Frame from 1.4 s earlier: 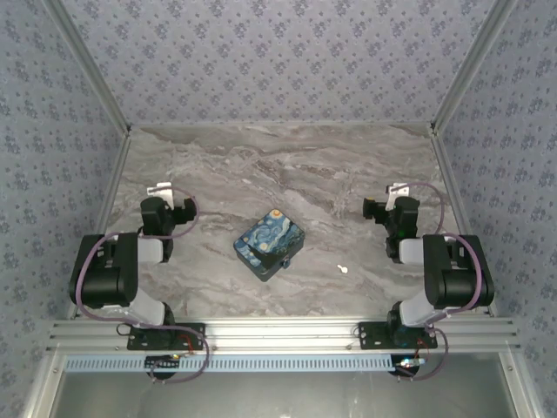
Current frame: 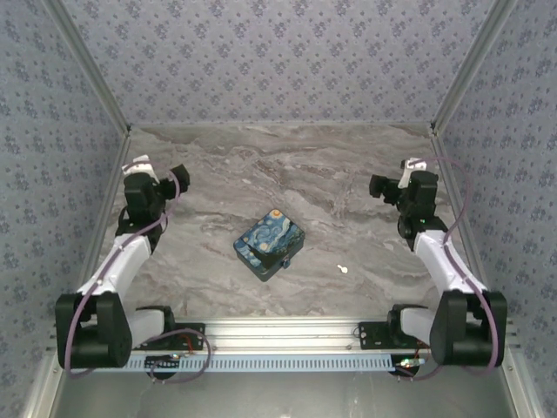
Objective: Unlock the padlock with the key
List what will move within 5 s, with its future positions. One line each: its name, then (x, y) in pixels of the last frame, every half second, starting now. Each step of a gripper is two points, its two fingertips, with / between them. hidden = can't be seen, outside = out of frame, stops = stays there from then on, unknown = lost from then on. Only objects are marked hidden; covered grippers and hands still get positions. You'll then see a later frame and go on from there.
small silver key: (343, 269) hidden hidden hidden hidden hidden hidden (324, 222) (319, 214) (316, 207) (311, 204)
robot's left gripper: (151, 179)/(179, 168) (236, 200)/(260, 197) (244, 202)/(268, 200) (245, 204)/(269, 201) (246, 202)/(270, 199) (244, 200)/(268, 197) (242, 198)/(267, 195) (278, 182)/(291, 179) (313, 195)/(321, 196) (315, 195)/(319, 196) (313, 191)/(313, 191)
robot's right gripper: (377, 177)/(408, 182) (345, 243)/(369, 245) (341, 264)/(356, 267) (339, 267)/(350, 269) (342, 268)/(349, 269) (342, 269)/(348, 269) (337, 265)/(337, 265) (325, 217)/(325, 217) (318, 204)/(318, 204) (315, 206)/(315, 206) (312, 200)/(314, 199)

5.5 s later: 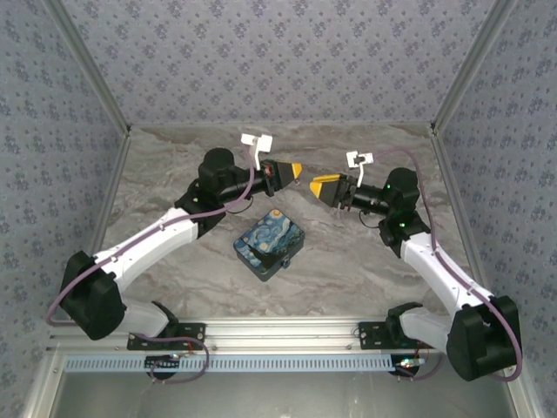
small silver key: (298, 179) (298, 180) (298, 180) (296, 179) (304, 188) (318, 207) (327, 220) stops
blue Starry Night tin box: (269, 245) (269, 245) (269, 245) (269, 245) (269, 245) (269, 245) (269, 245) (270, 243) (279, 228) (282, 215) (286, 212)
small blue padlock: (286, 263) (286, 263) (286, 263) (286, 263) (286, 263) (286, 263) (286, 263) (285, 262) (285, 251) (283, 239) (285, 235)
robot's left gripper: (300, 167)/(300, 167) (301, 169)/(301, 169) (301, 167)/(301, 167) (299, 168)/(299, 168) (286, 172)/(298, 174) (267, 226)/(289, 232) (257, 245)/(282, 246) (250, 242)/(275, 240) (258, 220)/(283, 219) (265, 202)/(289, 204) (282, 188)/(304, 192)
robot's right gripper: (311, 185)/(314, 181) (303, 180)/(305, 177) (296, 184)/(298, 182) (297, 183)/(298, 182) (306, 189)/(306, 189) (324, 213)/(324, 213) (330, 223)/(330, 223) (330, 224)/(330, 224) (331, 225)/(331, 225) stops

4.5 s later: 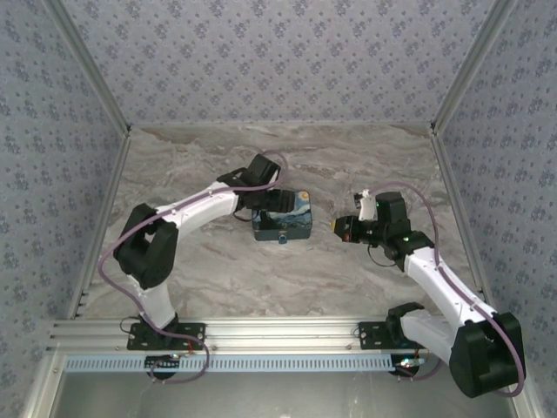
small silver key: (331, 224) (329, 224) (327, 224) (324, 225) (314, 213) (302, 201) stops
blue Starry Night tin box: (282, 215) (286, 212) (291, 209) (294, 206) (294, 206) (294, 206) (294, 206) (294, 206) (295, 204) stops
small blue padlock: (283, 239) (285, 235) (287, 231) (288, 228) (288, 228) (288, 228) (288, 228) hidden hidden hidden hidden
robot's left gripper: (265, 202)/(289, 204) (282, 189)/(304, 192) (267, 168)/(293, 172) (245, 210)/(269, 212) (257, 220)/(277, 223) (268, 231)/(286, 235) (274, 230)/(291, 233) (279, 228)/(294, 232) (283, 223)/(297, 227) stops
robot's right gripper: (333, 225)/(333, 226) (334, 228)/(334, 228) (334, 232)/(334, 232) (327, 230)/(328, 230) (315, 214)/(315, 214) (305, 202)/(305, 203) stops

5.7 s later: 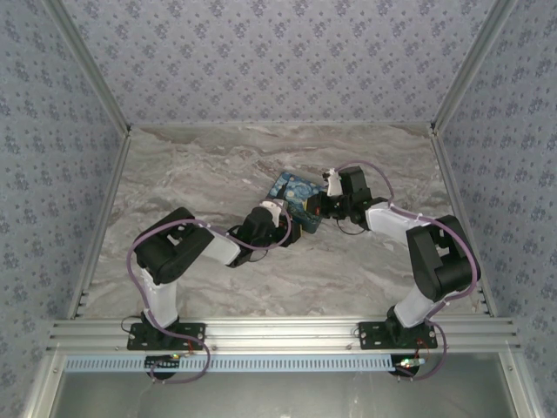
small silver key: (302, 202) (302, 202) (302, 202) (301, 202) (302, 207) (307, 223) (312, 239) (312, 239) (310, 235) stops
robot's right gripper: (305, 206)/(305, 206) (305, 206)/(305, 206) (304, 206)/(305, 206) (304, 207)/(304, 207) (304, 207)/(304, 207) (314, 204)/(314, 204) (316, 244)/(316, 244) (314, 246)/(315, 245) (313, 239)/(313, 239) stops

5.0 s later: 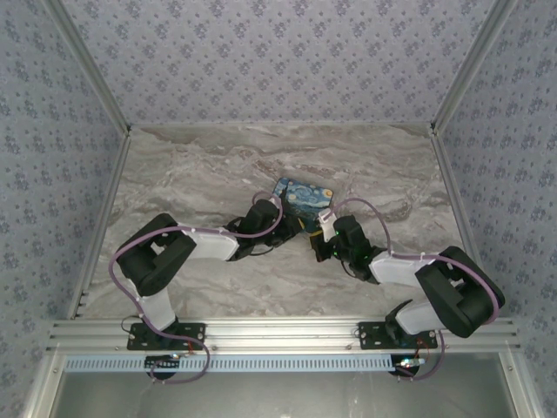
robot's left gripper: (298, 229)/(301, 227) (299, 229)/(301, 226) (299, 228)/(302, 226) (299, 228)/(302, 226) (299, 228)/(302, 225) (299, 228)/(302, 225) (300, 226)/(303, 223) (300, 225)/(303, 223) (300, 225)/(303, 222) (298, 229)/(304, 224) (287, 234)/(296, 225)

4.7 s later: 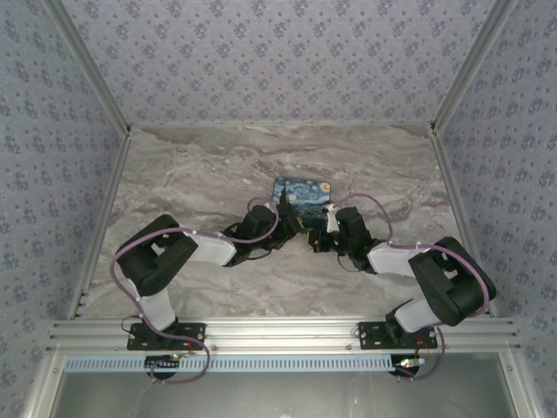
robot's right gripper: (308, 235)/(309, 235) (304, 236)/(304, 236) (303, 236)/(303, 236) (301, 237)/(302, 237) (302, 236)/(302, 236) (307, 233)/(318, 235) (306, 235)/(331, 215) (308, 250)/(323, 231) (308, 244)/(318, 229) (304, 237)/(310, 228) (306, 231)/(307, 230)

